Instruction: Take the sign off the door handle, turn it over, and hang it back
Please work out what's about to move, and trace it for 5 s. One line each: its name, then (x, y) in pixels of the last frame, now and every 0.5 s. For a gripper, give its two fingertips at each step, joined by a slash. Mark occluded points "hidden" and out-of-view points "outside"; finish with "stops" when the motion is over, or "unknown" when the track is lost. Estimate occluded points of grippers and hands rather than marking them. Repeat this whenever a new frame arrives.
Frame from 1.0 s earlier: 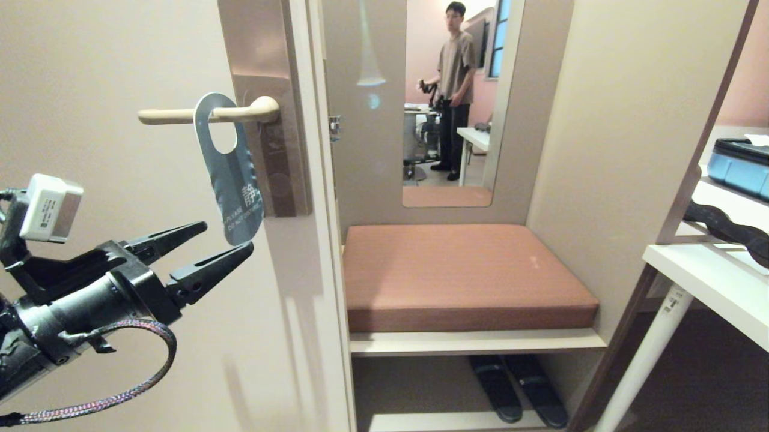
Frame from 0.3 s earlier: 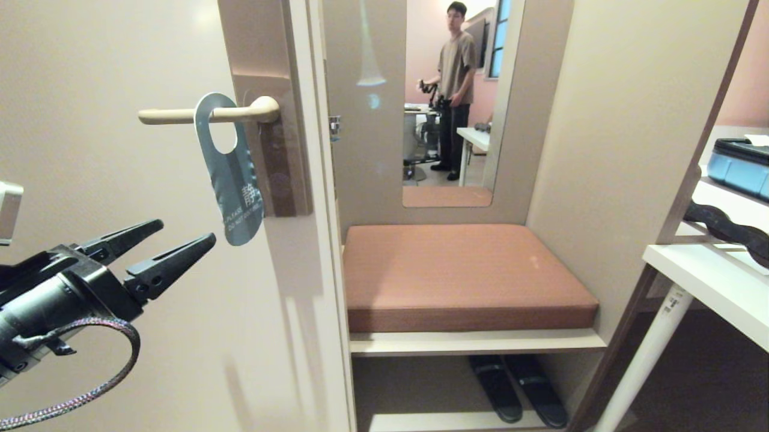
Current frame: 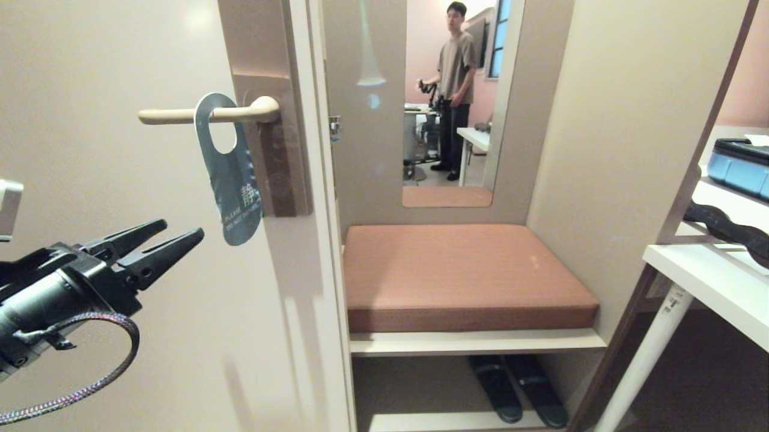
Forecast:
door hanger sign: (228, 169) (229, 169) (229, 169) (242, 169) (264, 166) stops
robot's left gripper: (163, 225)/(198, 232) (192, 192)/(193, 192) (216, 187)/(217, 187) (244, 179)/(245, 179) (263, 176)/(264, 176) (274, 162)/(275, 162) (280, 165)/(280, 165) (282, 168)/(283, 168) (280, 167)/(281, 167) (270, 186)/(271, 186) (241, 229)/(241, 229)

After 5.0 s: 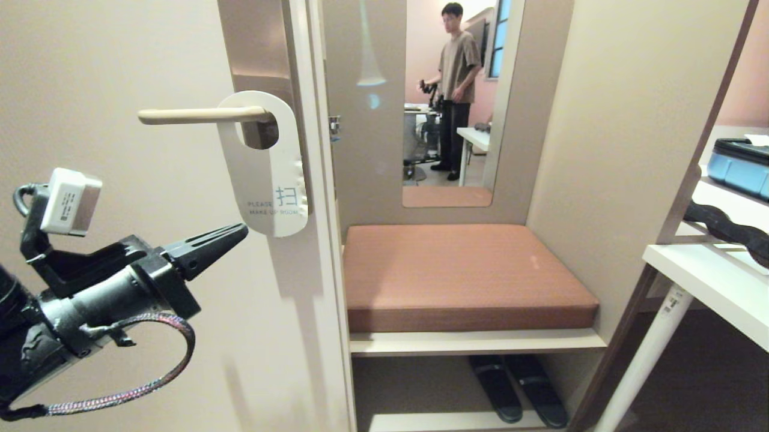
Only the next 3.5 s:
robot's left gripper: (241, 229)/(241, 229) (189, 252)/(190, 252) (163, 296)/(164, 297) (139, 363)/(140, 363) (45, 405)/(47, 405) outside outside outside

